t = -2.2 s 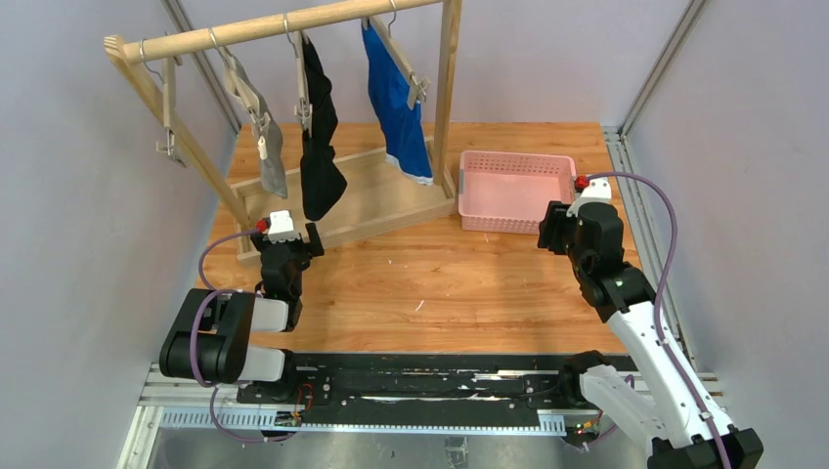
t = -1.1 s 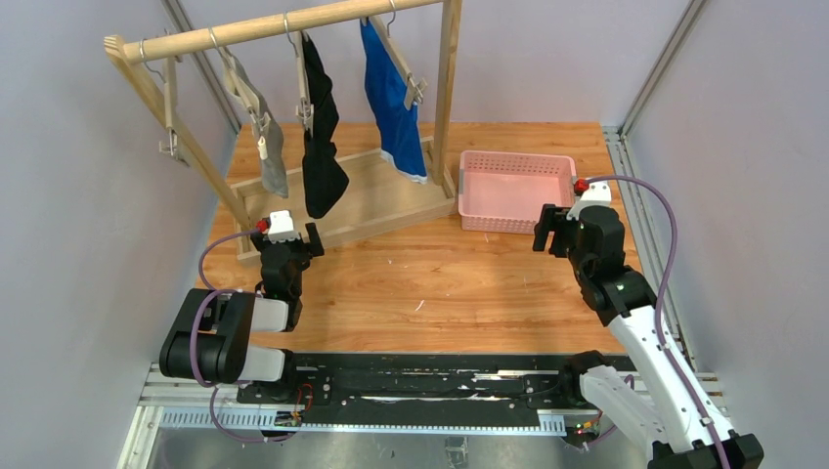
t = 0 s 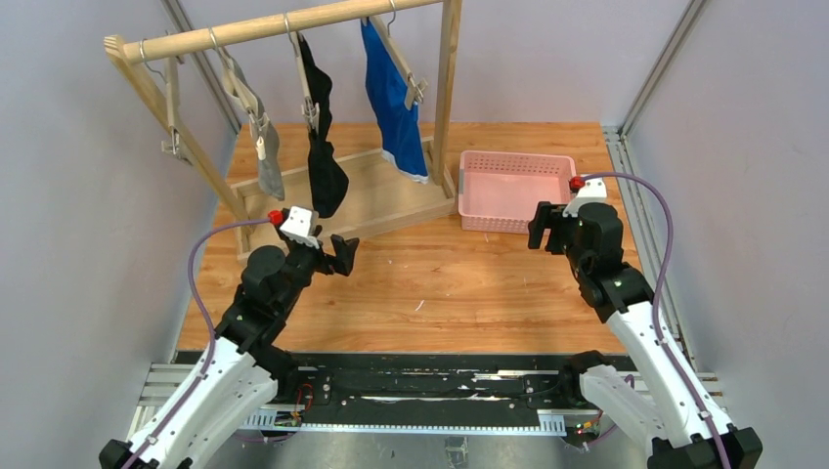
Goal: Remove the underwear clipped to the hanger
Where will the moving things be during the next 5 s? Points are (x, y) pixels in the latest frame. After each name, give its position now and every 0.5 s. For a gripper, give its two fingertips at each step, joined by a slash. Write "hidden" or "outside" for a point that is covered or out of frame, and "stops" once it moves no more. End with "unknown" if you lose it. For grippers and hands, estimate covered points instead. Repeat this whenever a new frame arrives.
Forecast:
robot's left gripper: (321, 226)/(357, 238) (330, 176)/(368, 199) (268, 79)/(323, 99) (235, 106)/(295, 115) (191, 59)/(253, 52) (230, 84)/(273, 76) (232, 92)/(270, 80) (218, 97)/(254, 85) (223, 97)/(245, 89) (229, 91)/(239, 87) (235, 91)/(236, 90)
robot's right gripper: (531, 223)/(566, 223) (532, 223)/(566, 223) (530, 224)/(564, 224) (525, 225)/(559, 224) (518, 228)/(551, 226) (514, 235)/(546, 233) (505, 243)/(536, 239) (502, 247)/(531, 244) (498, 256)/(527, 253) stops

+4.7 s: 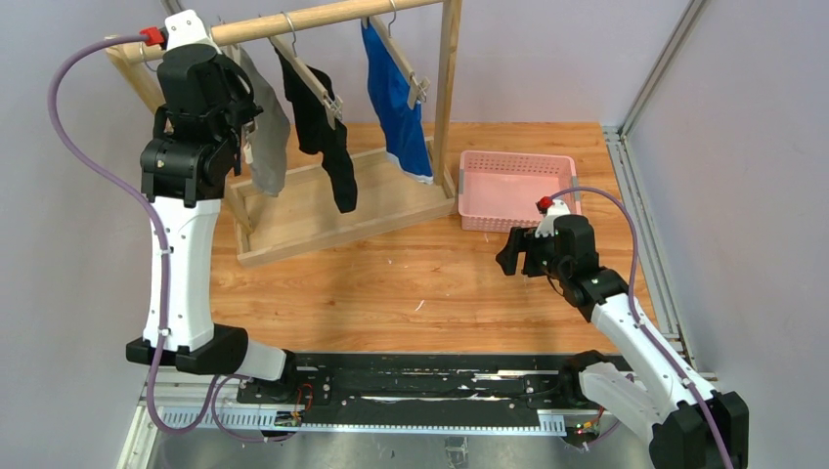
grey underwear with cream waistband: (266, 130) (263, 123) (267, 125) (272, 170) (309, 218) (346, 265) (375, 295) (389, 278) (390, 284) stops
wooden clip hanger: (236, 80) (234, 73) (235, 81) (248, 141) (293, 190) (339, 239) (373, 260) (389, 252) (393, 242) (401, 222) (409, 204)
robot's left gripper: (233, 93)/(239, 90) (236, 87)/(238, 87) (238, 96)/(239, 96) (238, 150)/(239, 150) (283, 217)/(284, 217) (327, 253)/(327, 254) (358, 268)/(359, 269) (371, 260)/(371, 261) (372, 253)/(373, 254) (372, 246)/(373, 246) (389, 217)/(389, 217)
robot's right gripper: (498, 257)/(526, 254) (497, 258)/(525, 256) (495, 261)/(524, 258) (492, 261)/(520, 258) (484, 251)/(512, 247) (468, 231)/(491, 223) (454, 220)/(463, 199) (449, 241)/(447, 215) (441, 237)/(441, 233) (444, 248)/(445, 225) (447, 244)/(456, 224)

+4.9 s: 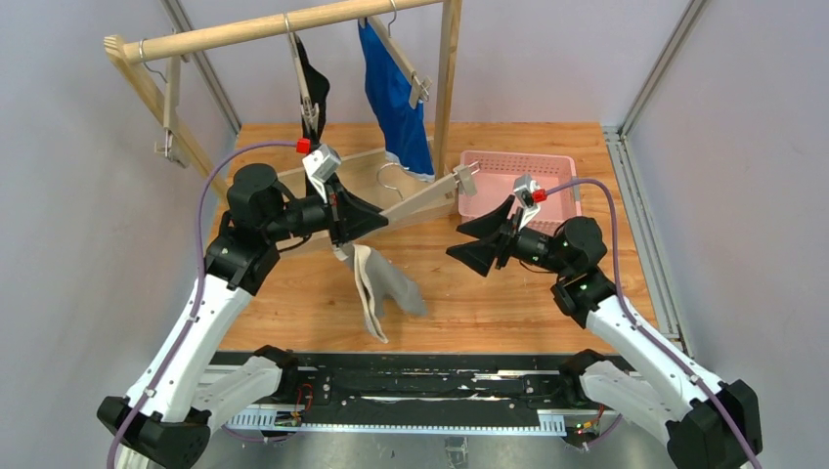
grey underwear with cream waistband: (385, 288) (385, 274) (391, 275) (404, 279) (407, 277) (408, 273) (412, 276) (412, 295) (411, 303) stops
wooden clip hanger: (407, 206) (416, 196) (426, 198) (432, 196) (434, 194) (438, 193) (443, 193) (442, 194) (439, 196) stops
robot's left gripper: (387, 219)/(388, 219) (396, 209)/(397, 210) (404, 212)/(404, 213) (409, 213)/(409, 214) (407, 209)/(410, 218) (387, 209)/(401, 232) (391, 224)/(399, 237) (387, 228)/(393, 238) (386, 212)/(394, 225) (397, 217)/(403, 228) (400, 220)/(402, 224)
robot's right gripper: (448, 247)/(457, 226) (436, 216)/(441, 196) (429, 205)/(431, 182) (420, 191)/(421, 183) (422, 191)/(422, 188) (425, 190)/(425, 187) (432, 191)/(432, 188) (430, 191)/(431, 188) (426, 196)/(427, 192) stops

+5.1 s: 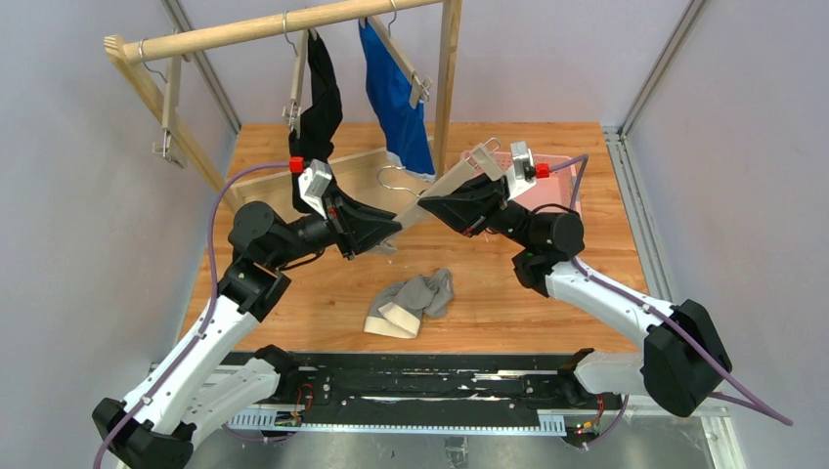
grey underwear with cream waistband: (411, 303) (411, 303) (411, 303) (411, 303) (411, 303) (411, 303) (411, 303) (403, 308) (415, 292) (474, 226) (510, 188)
wooden clip hanger: (433, 196) (431, 196) (430, 198) (425, 198) (382, 208) (306, 240) (238, 261) (246, 227) (256, 174) (257, 137) (246, 110)
robot's left gripper: (400, 221)/(401, 224) (399, 226)/(400, 228) (405, 228)/(406, 234) (404, 233)/(404, 234) (372, 231)/(372, 231) (299, 284)/(299, 284) (239, 294)/(239, 294) (244, 254)/(245, 254) (266, 195)/(267, 195) (260, 167)/(261, 167) (244, 139)/(246, 139)
robot's right gripper: (420, 196)/(420, 193) (417, 199)/(417, 196) (416, 203)/(416, 200) (413, 203)/(413, 198) (415, 228)/(425, 197) (422, 297)/(442, 266) (419, 311)/(437, 282) (404, 317)/(411, 303) (419, 300)/(420, 298) (481, 218)/(483, 216) (522, 181)/(524, 181)

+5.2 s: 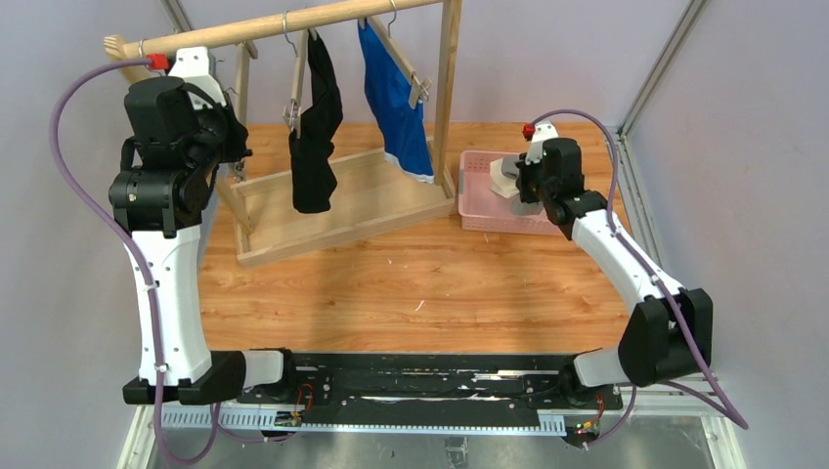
grey underwear with cream waistband: (516, 184) (513, 190) (508, 197) stops
wooden clip hanger: (240, 101) (234, 83) (218, 68) (221, 67) (219, 86) stops
robot's left gripper: (242, 130)/(244, 130) (237, 114)/(239, 114) (218, 94)/(219, 93) (226, 90)/(227, 90) (187, 90)/(210, 85) (184, 88)/(207, 84) (277, 68)/(299, 68) (278, 62)/(301, 62) (282, 71)/(298, 72) (287, 75)/(297, 75) (291, 79)/(299, 79)
robot's right gripper: (520, 182)/(522, 181) (514, 191)/(516, 191) (513, 200)/(514, 200) (513, 204)/(514, 204) (507, 206)/(522, 203) (519, 183)/(536, 180) (522, 178)/(540, 173) (525, 190)/(544, 184) stops

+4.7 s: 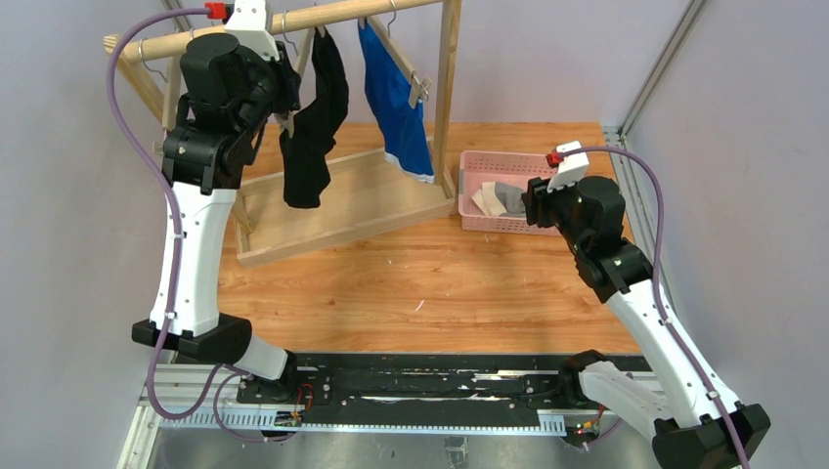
black underwear: (313, 127) (313, 124) (314, 118) (312, 124) (323, 185) (355, 258) (385, 291) (396, 295) (398, 289) stops
wooden clip hanger: (297, 78) (296, 74) (293, 69) (288, 78) (307, 140) (348, 215) (379, 252) (389, 257) (391, 251) stops
robot's left gripper: (288, 76)/(297, 76) (294, 80)/(296, 80) (295, 74)/(296, 74) (286, 75)/(287, 76) (296, 146)/(297, 146) (335, 234)/(335, 235) (364, 268)/(364, 269) (369, 269)/(369, 270) (368, 263)/(368, 264) stops
robot's right gripper: (524, 194)/(544, 188) (524, 196)/(544, 190) (523, 198)/(543, 191) (522, 198)/(542, 192) (518, 198)/(538, 192) (494, 205)/(511, 197) (454, 220)/(461, 201) (454, 228)/(451, 201) (453, 229)/(450, 205) (448, 232)/(444, 210) (446, 223)/(443, 210)

